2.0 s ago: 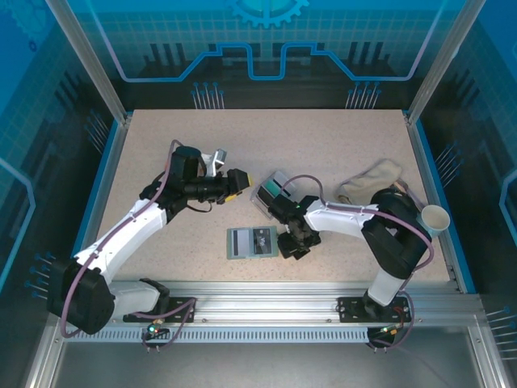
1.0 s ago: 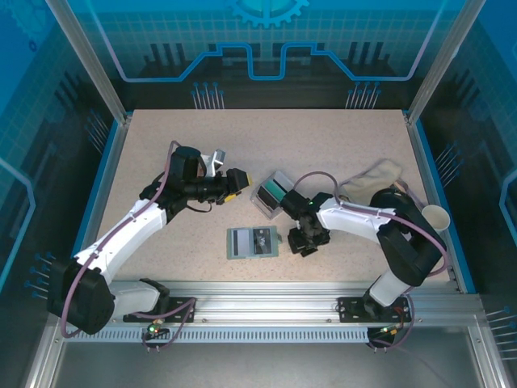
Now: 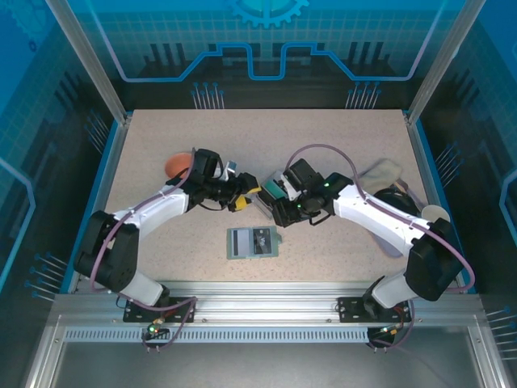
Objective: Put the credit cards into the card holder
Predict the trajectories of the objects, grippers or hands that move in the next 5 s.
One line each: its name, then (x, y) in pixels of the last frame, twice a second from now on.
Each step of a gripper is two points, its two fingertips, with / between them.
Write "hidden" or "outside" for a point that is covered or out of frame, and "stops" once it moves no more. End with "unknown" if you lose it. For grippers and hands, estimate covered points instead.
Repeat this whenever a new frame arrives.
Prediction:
black credit card: (267, 197) (267, 197) (267, 197) (273, 203) (282, 204) (273, 203) (273, 196) stops
robot's left gripper: (251, 201)/(260, 189) (265, 197)/(272, 188) (269, 199)/(272, 194) (269, 200)/(269, 200) (270, 195)/(270, 195) (264, 193)/(268, 189) (237, 192)/(249, 183) (222, 195)/(235, 184) stops
robot's right gripper: (279, 218)/(295, 214) (274, 217)/(289, 212) (272, 215)/(287, 210) (273, 212)/(291, 208) (274, 207)/(286, 207) (278, 203)/(280, 203) (278, 194)/(279, 194) (273, 194)/(274, 194) (269, 197)/(276, 192) (276, 190)/(284, 184) (278, 190)/(285, 183)

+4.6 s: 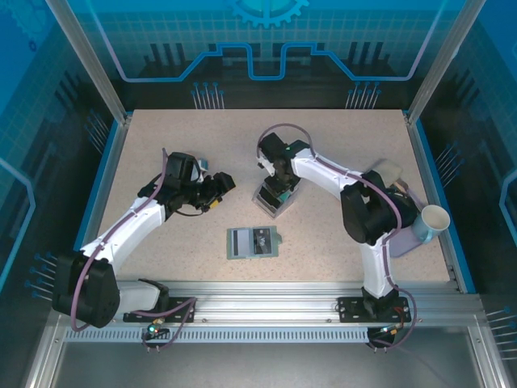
clear plastic card box: (275, 195) (278, 193) (280, 191) (282, 190) (284, 188) stops
black credit card: (271, 197) (273, 196) (275, 195) (276, 194) (278, 193) stops
teal credit card: (278, 192) (279, 190) (281, 189) (282, 188) (283, 186) (282, 181) (274, 179) (264, 181) (266, 183) (270, 206) (273, 236)
robot's left gripper: (221, 198)/(234, 187) (221, 199)/(234, 187) (222, 199)/(235, 187) (223, 198)/(235, 186) (223, 198)/(235, 186) (224, 197)/(236, 185) (242, 192)/(250, 180) (255, 187)/(258, 182) (257, 182)/(257, 182) (231, 210)/(245, 198) (216, 233)/(234, 220)
robot's right gripper: (277, 191)/(284, 185) (280, 189)/(286, 182) (283, 186)/(288, 181) (286, 185)/(289, 181) (288, 181)/(289, 180) (284, 177)/(284, 177) (276, 182)/(276, 182) (270, 181)/(270, 181) (268, 180)/(270, 182) (270, 210)/(270, 210) (278, 235)/(278, 235)

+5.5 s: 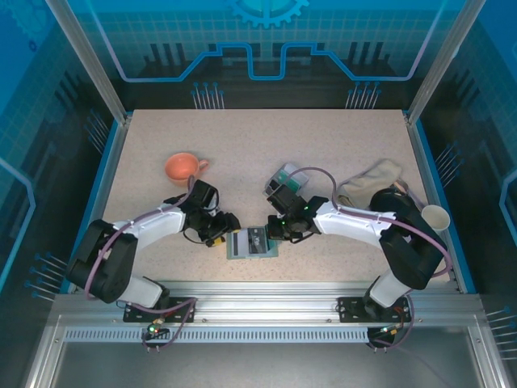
teal credit card: (271, 237) (265, 233) (277, 237) (275, 237) (275, 238) (271, 238) (266, 233) (257, 228) (254, 234) (259, 239) (258, 237)
robot's right gripper: (272, 234)/(272, 234) (268, 233)/(268, 233) (280, 233)/(280, 233) (278, 234)/(278, 234) (282, 237)/(282, 237) (273, 237)/(273, 237) (269, 234)/(269, 234) (257, 227)/(257, 227) (258, 230)/(258, 230) (260, 239)/(260, 239) (260, 239)/(260, 239)

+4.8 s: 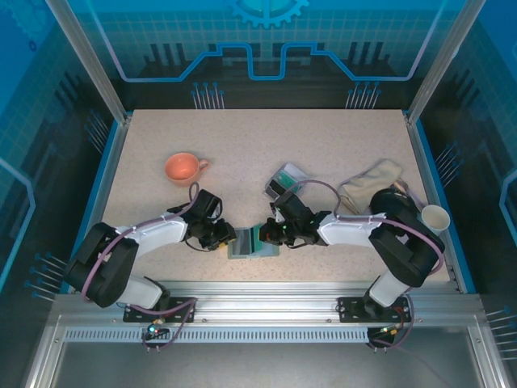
teal credit card: (258, 238) (258, 236) (256, 237) (248, 241) stops
robot's left gripper: (227, 243)/(233, 239) (227, 242)/(232, 240) (227, 242)/(232, 239) (227, 242)/(233, 239) (227, 242)/(233, 239) (225, 232)/(235, 227) (252, 204)/(266, 196) (266, 198)/(279, 188) (264, 197)/(273, 192) stops
robot's right gripper: (260, 237)/(260, 237) (260, 238)/(260, 238) (259, 237)/(259, 237) (253, 240)/(253, 240) (244, 241)/(248, 243) (254, 219)/(266, 220) (288, 164)/(302, 160) (291, 171)/(304, 166) (294, 174)/(306, 169) stops

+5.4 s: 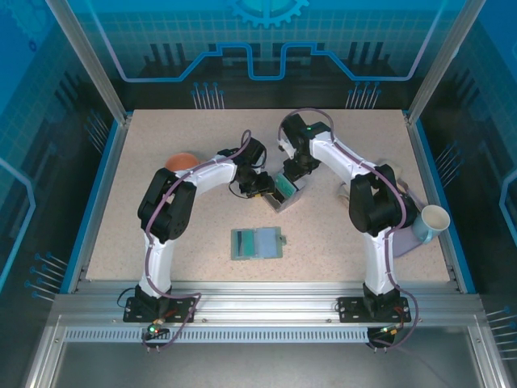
white credit card with black stripe: (292, 179) (291, 179) (291, 179) (290, 179) (290, 179) (290, 179) (289, 177) (286, 173) (283, 170) (279, 171) (275, 171)
robot's left gripper: (261, 195)/(270, 194) (261, 195)/(270, 193) (261, 195)/(270, 193) (260, 196)/(269, 194) (260, 196)/(269, 194) (260, 196)/(269, 194) (257, 199)/(268, 196) (251, 190)/(266, 184) (261, 184)/(269, 174) (260, 178)/(267, 168) (262, 175)/(266, 167)
robot's right gripper: (294, 177)/(305, 171) (293, 180)/(304, 172) (293, 181)/(303, 174) (295, 176)/(303, 171) (295, 175)/(298, 173) (297, 173)/(299, 172) (292, 173)/(292, 173) (295, 169)/(295, 169) (288, 170)/(288, 170) (286, 166)/(286, 166) (283, 170)/(283, 170)

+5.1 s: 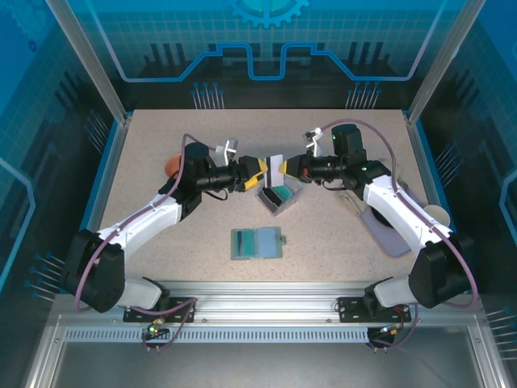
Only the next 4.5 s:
white credit card with black stripe: (274, 171) (271, 173) (261, 201) (253, 231) (254, 234) (254, 238) (257, 240) (262, 242) (265, 242) (267, 242)
robot's left gripper: (263, 176)/(267, 168) (265, 173)/(265, 173) (251, 195)/(251, 195) (249, 233)/(249, 233) (248, 233)/(248, 233) (247, 239)/(247, 239) (246, 244)/(246, 244) (252, 246)/(252, 246) (263, 246)/(264, 246) (251, 244)/(264, 240)
robot's right gripper: (281, 170)/(281, 170) (280, 171)/(281, 172) (275, 201)/(291, 205) (273, 241)/(294, 238) (281, 243)/(288, 242) (281, 242)/(286, 242) (281, 243)/(284, 242) (281, 243)/(283, 243) (281, 243)/(283, 243) (278, 241)/(287, 242)

